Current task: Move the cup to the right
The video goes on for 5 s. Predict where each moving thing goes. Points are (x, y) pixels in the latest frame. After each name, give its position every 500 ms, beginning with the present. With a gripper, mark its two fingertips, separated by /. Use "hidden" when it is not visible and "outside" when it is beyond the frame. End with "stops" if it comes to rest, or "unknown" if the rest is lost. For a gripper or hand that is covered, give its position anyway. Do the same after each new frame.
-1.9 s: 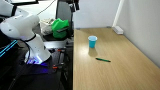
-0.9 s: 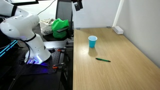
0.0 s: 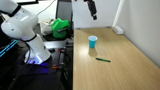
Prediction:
gripper: (96, 19)/(93, 16) (95, 24)/(92, 20) (96, 29)/(93, 25) (98, 35)/(95, 30) (98, 39)/(94, 34) (98, 39)/(94, 35) (98, 41)/(95, 36) (99, 43)/(95, 38) (97, 44)/(94, 39) (96, 44)/(94, 42) (95, 42)/(95, 42)

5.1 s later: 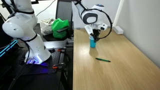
blue plastic cup: (93, 41) (95, 39) (97, 37) (99, 40) (101, 43) (103, 49) (104, 56) (105, 57) (108, 71) (112, 81) (112, 83)
gripper: (95, 42)/(95, 42) (96, 40)/(96, 40) (99, 38)/(99, 38) (101, 41)/(101, 40) (102, 46)/(102, 45) (102, 52)/(102, 51) (102, 59)/(102, 58) (102, 59)/(102, 59) (103, 72)/(104, 71) (106, 83)/(107, 82) (107, 84)/(108, 84)

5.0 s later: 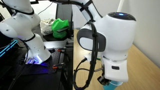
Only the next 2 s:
blue plastic cup: (112, 83) (111, 81) (109, 83) (109, 84) (109, 84)
gripper: (107, 84)/(108, 84) (107, 81)/(108, 80) (104, 83)/(111, 78) (102, 85)/(113, 77) (101, 89)/(113, 78)

